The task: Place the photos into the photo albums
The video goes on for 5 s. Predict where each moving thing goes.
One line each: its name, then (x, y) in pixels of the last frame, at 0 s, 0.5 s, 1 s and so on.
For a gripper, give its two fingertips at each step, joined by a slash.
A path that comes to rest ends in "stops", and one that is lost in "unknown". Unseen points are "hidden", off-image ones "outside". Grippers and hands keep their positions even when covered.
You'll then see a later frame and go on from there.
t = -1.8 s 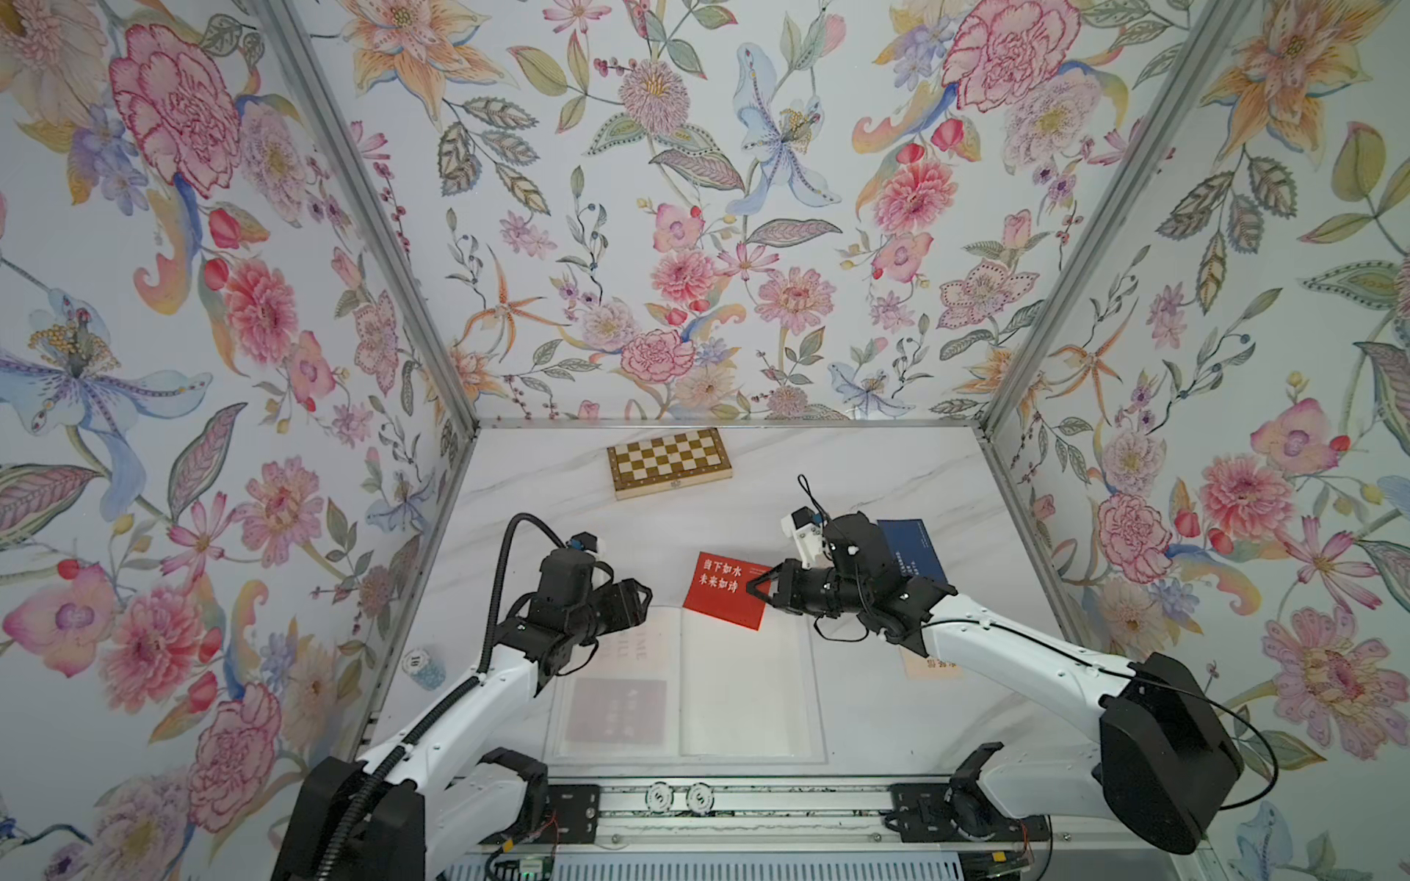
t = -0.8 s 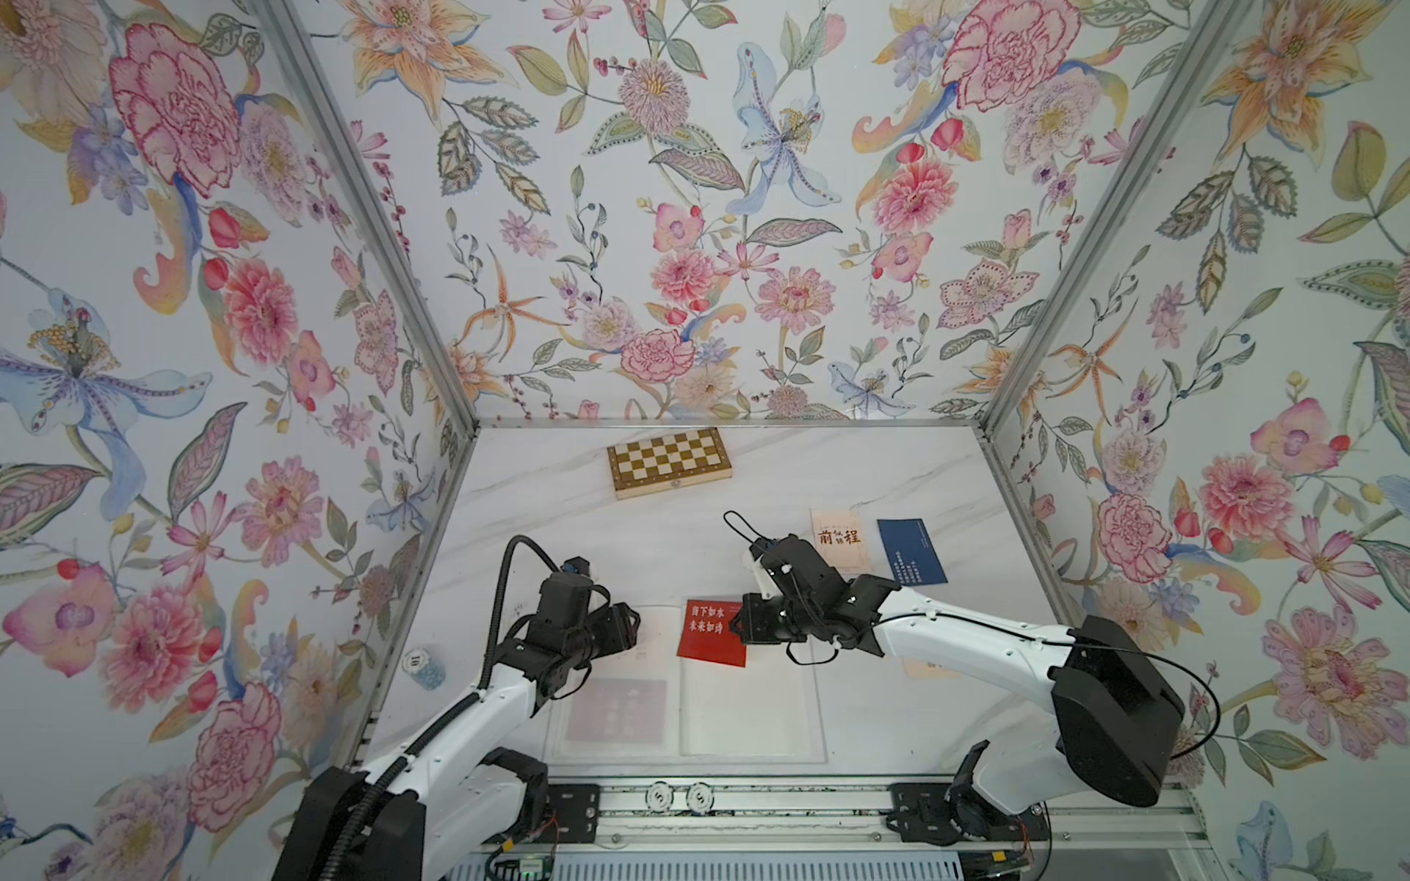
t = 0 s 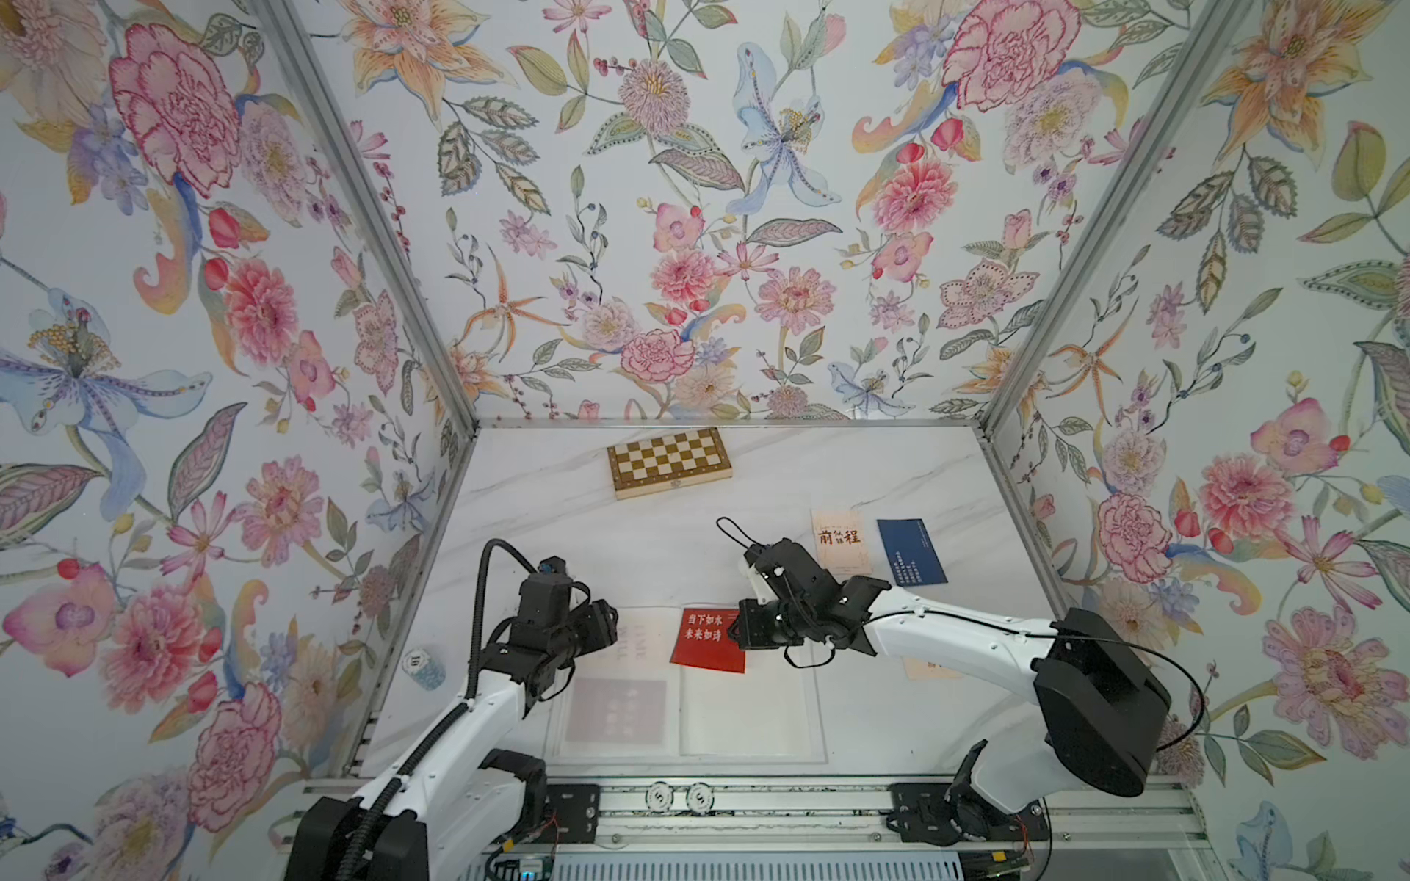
red photo card: (709, 641) (703, 650) (688, 646) (678, 643) (677, 643) (659, 643) (630, 645) (616, 647) stops
robot's left gripper: (584, 624)/(615, 614) (574, 632)/(605, 620) (572, 637)/(603, 626) (564, 642)/(596, 630) (561, 643)/(593, 630) (561, 643)/(593, 629) (563, 640)/(594, 627) (565, 641)/(596, 628) (566, 638)/(598, 626) (589, 621)/(622, 616) (668, 566)/(701, 569)
robot's right gripper: (729, 634)/(729, 634) (728, 644)/(728, 644) (709, 637)/(709, 637) (693, 637)/(703, 637) (700, 638)/(718, 637) (679, 636)/(698, 635) (652, 640)/(671, 639) (637, 644)/(655, 644) (659, 647)/(679, 646) (714, 613)/(733, 613) (805, 563)/(824, 569)

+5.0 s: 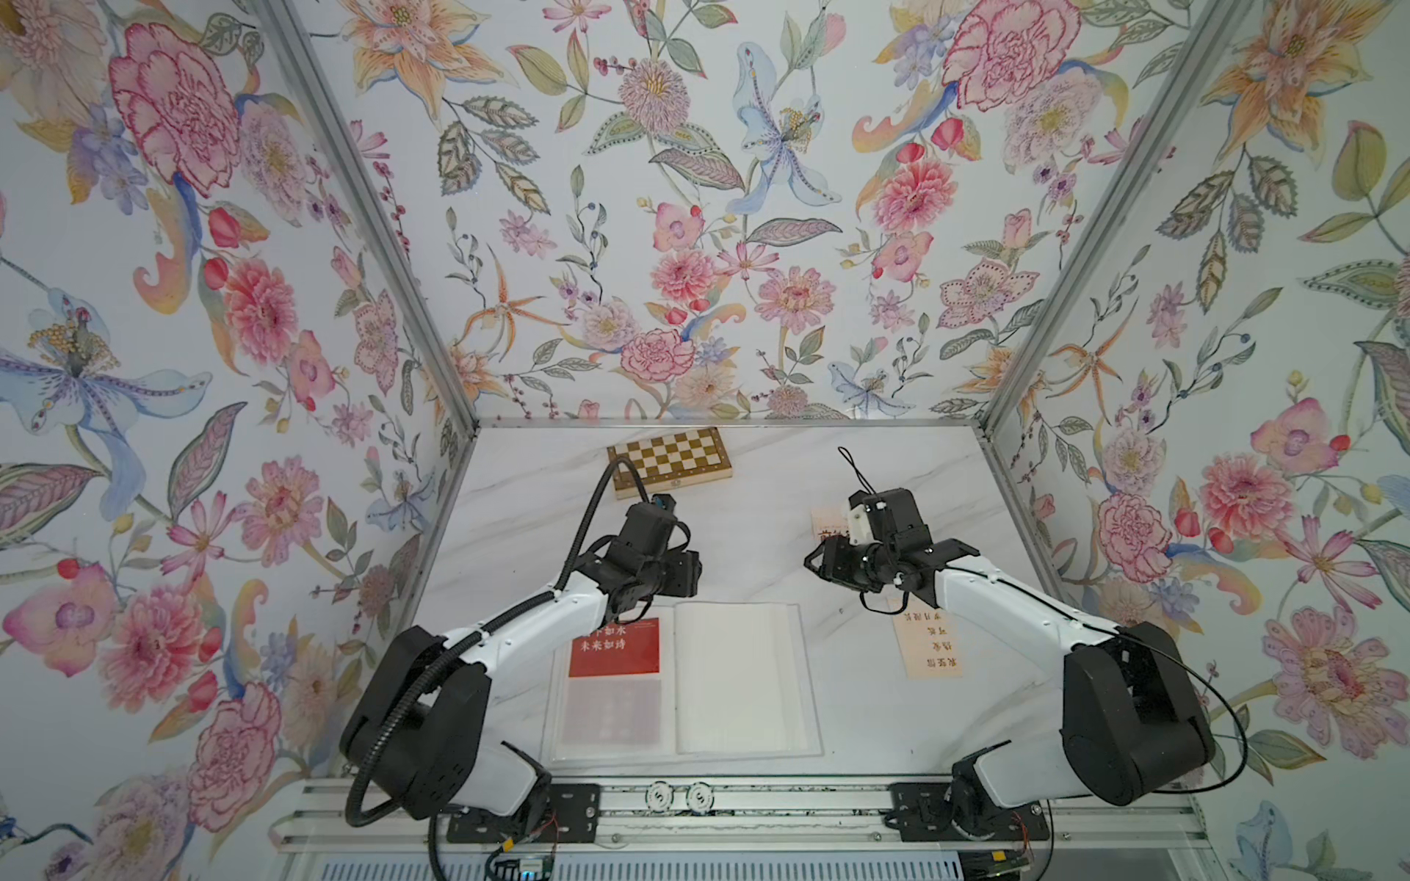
peach photo card with large characters: (839, 540) (839, 540) (836, 541) (833, 542) (828, 543) (823, 545) (818, 546) stops
robot's left gripper: (668, 566)/(701, 569) (760, 525)/(784, 530) (790, 532)/(812, 536) (791, 539)/(812, 542) (789, 542)/(809, 544) (794, 547)/(810, 549) (796, 548)/(811, 549) (796, 549)/(809, 550) stops
robot's right gripper: (806, 563)/(824, 569) (855, 559)/(874, 568) (854, 543)/(873, 551) (846, 525)/(864, 531) (824, 532)/(843, 537) (827, 540)/(844, 544) (823, 541)/(839, 544) (827, 543)/(840, 547) (825, 535)/(837, 540) (816, 525)/(826, 531) (810, 537)/(817, 540)

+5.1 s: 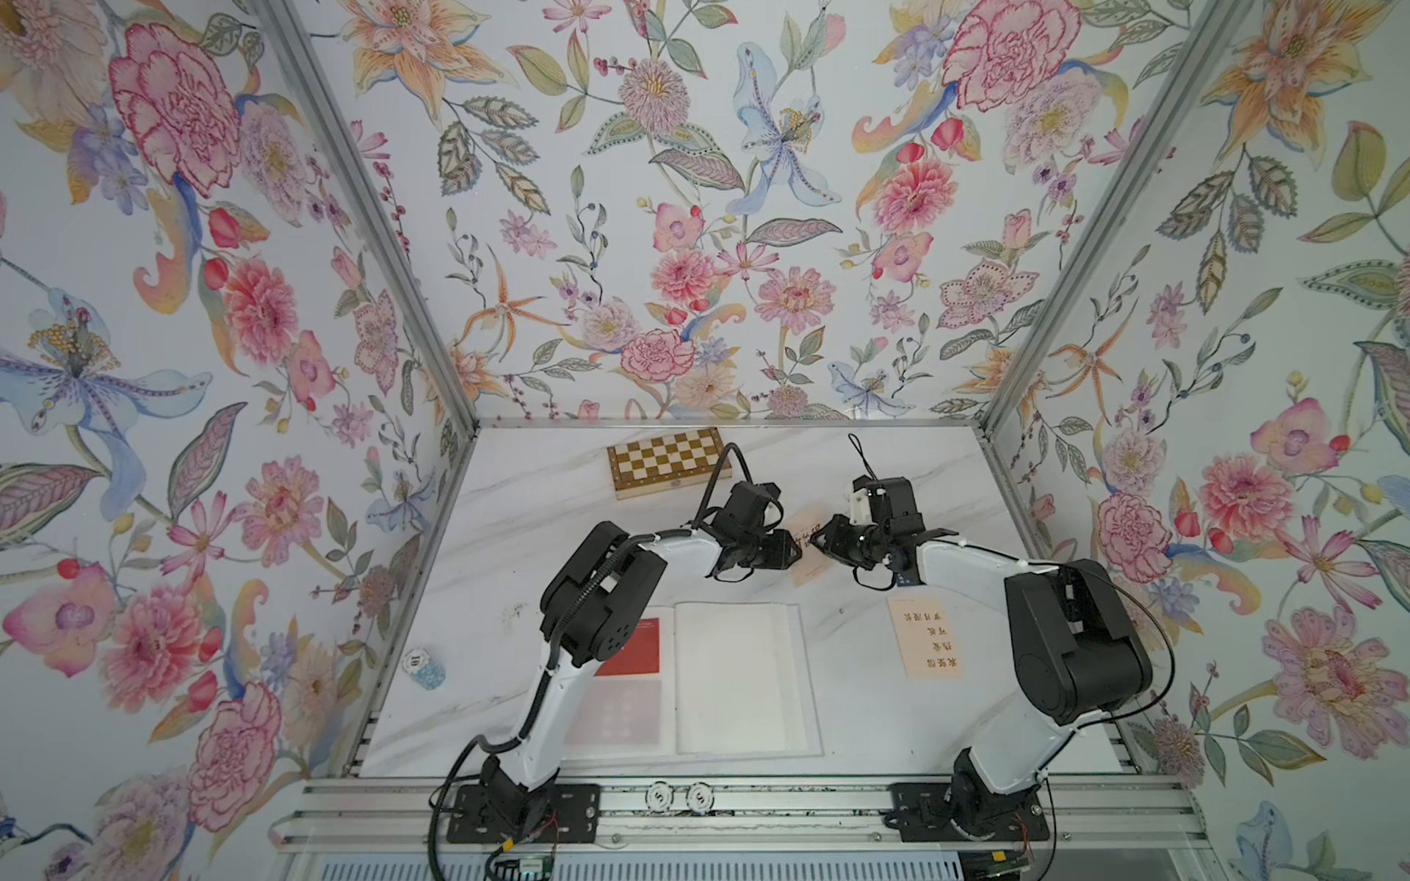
peach photo card with large characters: (811, 546) (815, 540) (820, 533) (817, 524) (773, 573) (743, 608) (740, 612) (740, 609) (723, 589) (705, 569) (698, 565)
robot's left gripper: (789, 553)/(799, 553) (788, 554)/(799, 554) (770, 551)/(798, 553) (722, 535)/(754, 538) (690, 572)/(722, 576) (706, 577)/(731, 582) (715, 580)/(728, 583) (724, 583)/(725, 583) (716, 568)/(716, 568) (678, 548)/(678, 547) (675, 546)/(675, 546)
robot's right gripper: (811, 539)/(817, 542) (815, 542)/(815, 542) (825, 538)/(825, 538) (827, 526)/(827, 526) (786, 574)/(787, 574) (755, 606)/(755, 606) (749, 608)/(750, 608) (752, 605)/(753, 605) (766, 594)/(774, 595) (748, 600)/(757, 604) (718, 593)/(724, 598)

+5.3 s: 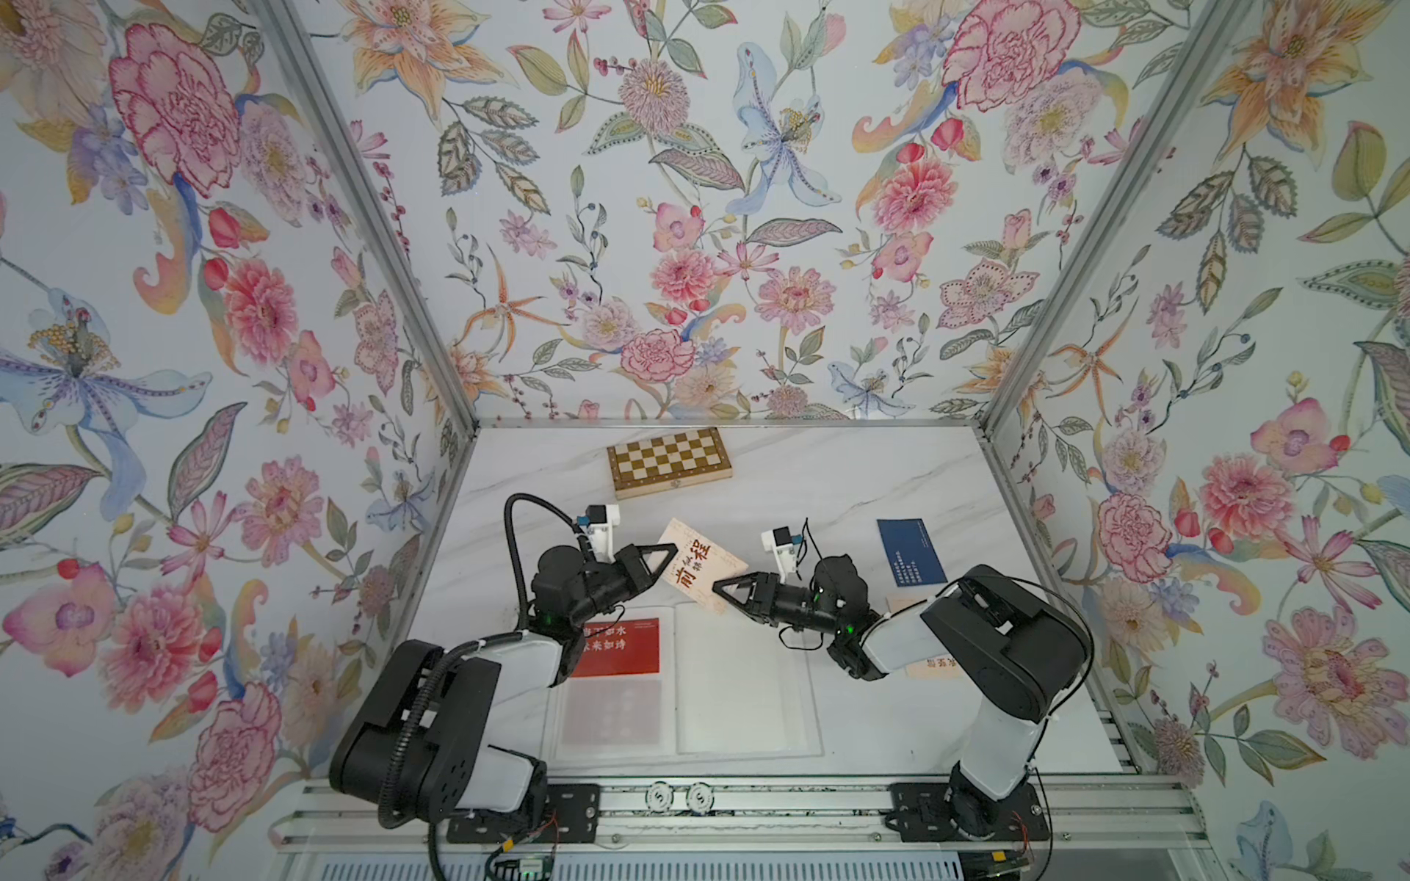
peach photo card with large characters: (696, 566) (693, 568) (700, 585) (707, 619) (708, 663) (709, 684) (709, 688) (709, 692) stops
robot's left gripper: (675, 548)/(675, 548) (668, 560)/(669, 560) (626, 581)/(653, 576) (605, 612)/(635, 607) (597, 622)/(629, 617) (597, 632)/(629, 627) stops
robot's right gripper: (714, 587)/(717, 590) (714, 580)/(714, 580) (720, 587)/(720, 587) (728, 630)/(728, 630) (724, 675)/(725, 674) (732, 686)/(732, 686) (726, 684)/(726, 684) (727, 692)/(727, 692) stops

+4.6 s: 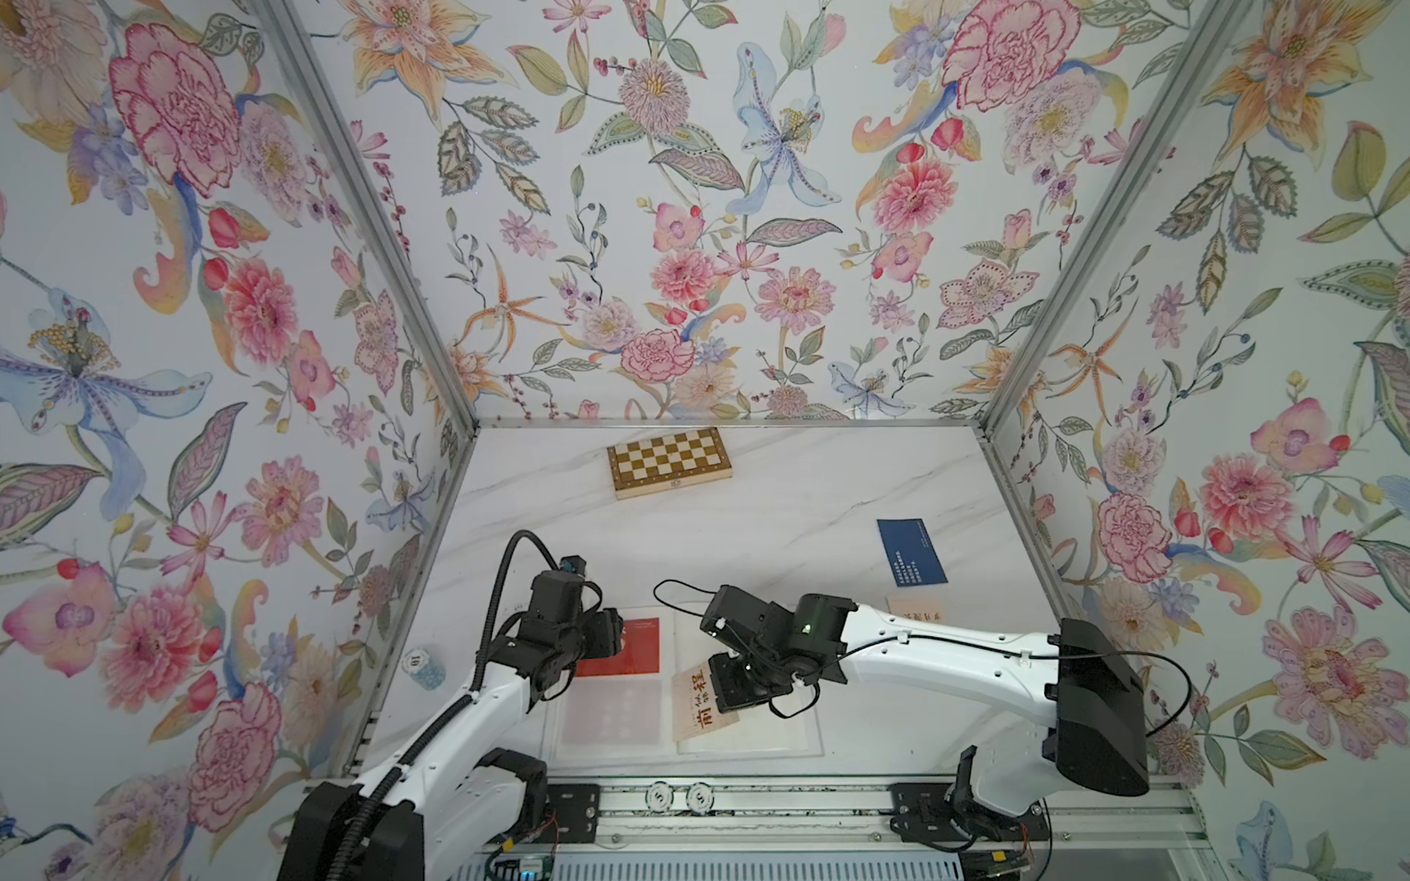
peach photo card with large characters: (709, 698) (707, 700) (704, 702) (700, 701) (692, 702) (690, 704) (675, 707) (653, 710) (632, 713) (621, 714) (618, 715)
robot's right gripper: (721, 697)/(721, 697) (718, 698)/(719, 698) (718, 698)/(719, 698) (716, 697)/(717, 697) (703, 701)/(711, 699) (714, 703)/(733, 700) (704, 709)/(724, 704) (674, 709)/(694, 703) (659, 714)/(677, 709) (645, 718)/(663, 712) (661, 720)/(681, 713)

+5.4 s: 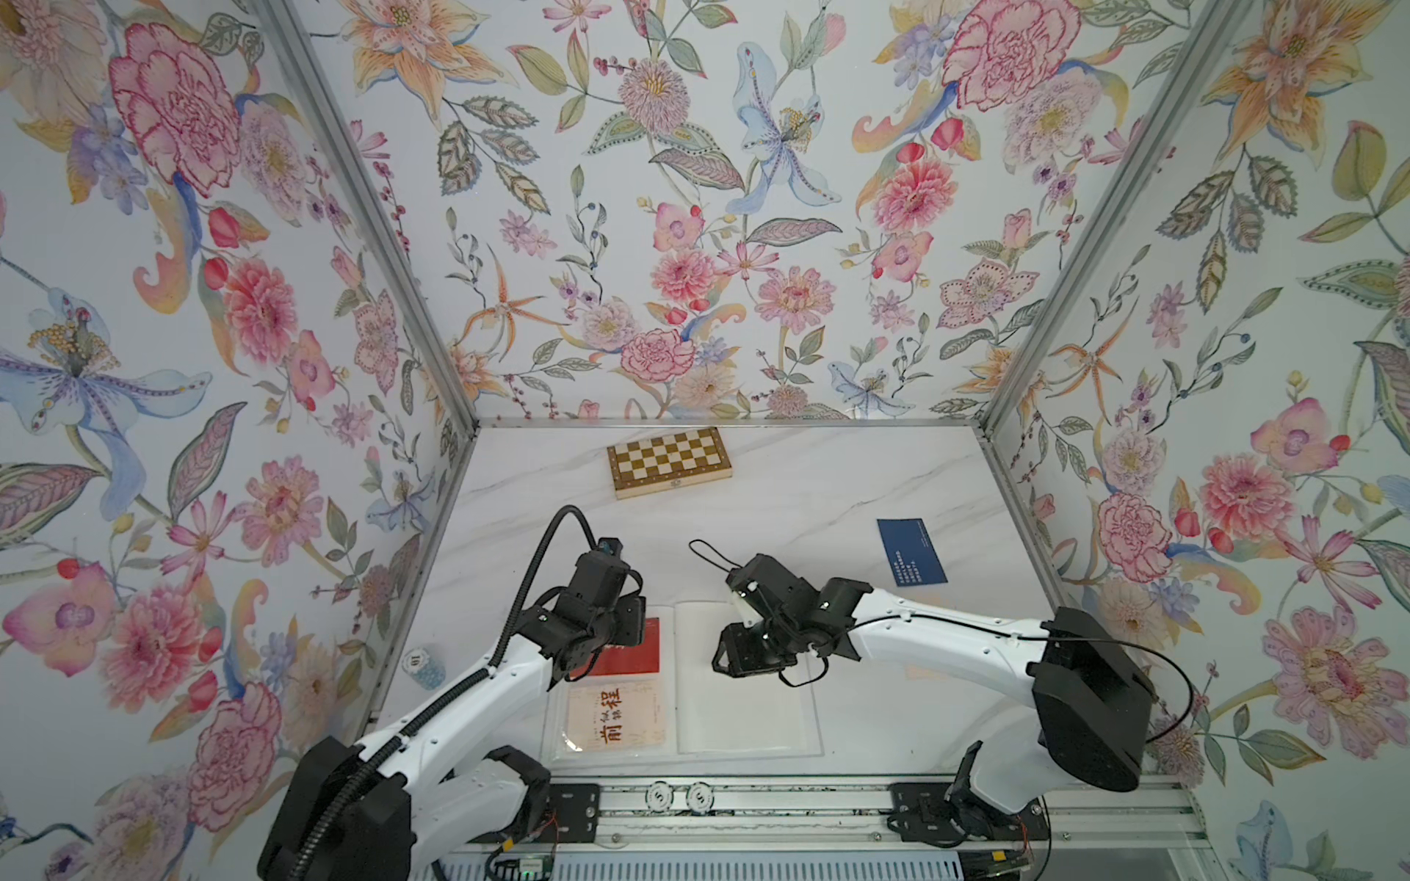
peach photo card with small characters: (927, 637) (927, 637) (927, 637) (927, 637) (924, 637) (907, 637) (904, 636) (896, 633) (887, 630) stops
robot's left gripper: (610, 609)/(644, 612) (705, 571)/(738, 581) (806, 582)/(837, 597) (849, 611)/(878, 628) (853, 614)/(882, 630) (853, 612)/(878, 624) (866, 616)/(886, 625) (861, 618)/(881, 626) stops
robot's right gripper: (715, 666)/(735, 664) (844, 596)/(865, 604) (922, 596)/(950, 616) (938, 603)/(971, 632) (913, 605)/(946, 632) (906, 605)/(939, 631) (908, 623)/(939, 645) (901, 627)/(917, 637) (895, 626)/(912, 637) (891, 625)/(907, 636) (892, 615)/(906, 624)

